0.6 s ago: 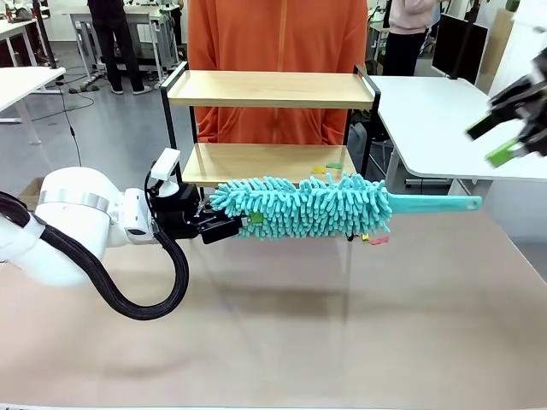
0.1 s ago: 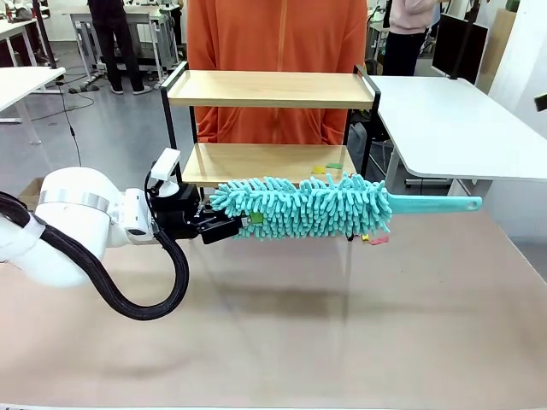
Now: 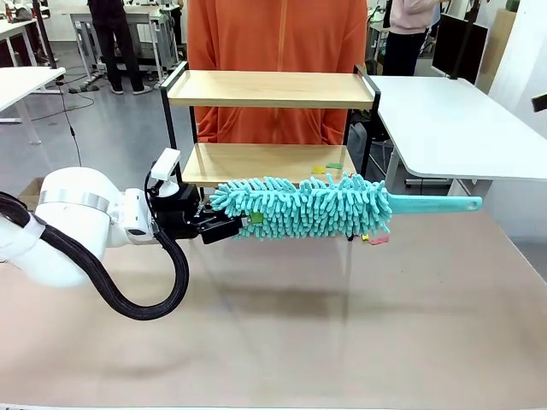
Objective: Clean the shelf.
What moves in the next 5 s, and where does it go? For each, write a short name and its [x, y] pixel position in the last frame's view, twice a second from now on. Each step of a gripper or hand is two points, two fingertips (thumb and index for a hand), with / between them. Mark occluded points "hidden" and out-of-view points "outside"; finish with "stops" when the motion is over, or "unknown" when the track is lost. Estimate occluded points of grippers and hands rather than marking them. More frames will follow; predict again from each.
turquoise microfiber duster: [332, 207] [288, 117] [244, 28] [174, 18] [97, 28] [40, 54] [45, 99] [45, 114] [44, 115] [47, 115] [50, 117]
human hand: outside outside outside outside outside outside outside outside [83, 127]/[96, 143] [78, 100]/[96, 118] [79, 84]/[98, 103]
robot's left gripper: [268, 217]/[269, 211] [264, 192]/[265, 186] [203, 64]/[202, 58] outside outside [4, 71]/outside [19, 133]/[13, 133] [20, 136]/[14, 136] [20, 135]/[13, 135] [20, 135]/[13, 135] [29, 137]/[3, 138]

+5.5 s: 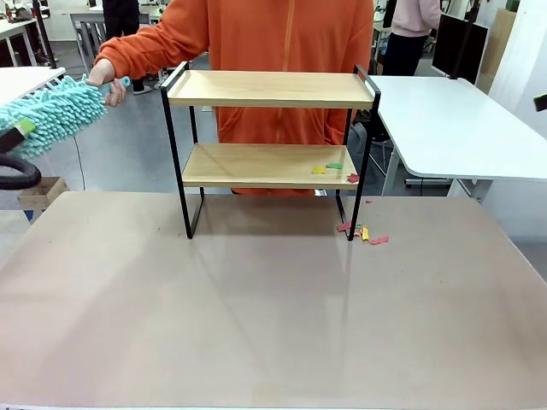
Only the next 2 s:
turquoise microfiber duster: [56, 115] [60, 119] [61, 125] [120, 130] [213, 130]
human hand: [88, 84]/[106, 103] [99, 86]/[116, 105] [104, 92]/[119, 110] [102, 100]/[115, 115] outside
robot's left gripper: [29, 122]/[9, 126] outside outside outside outside

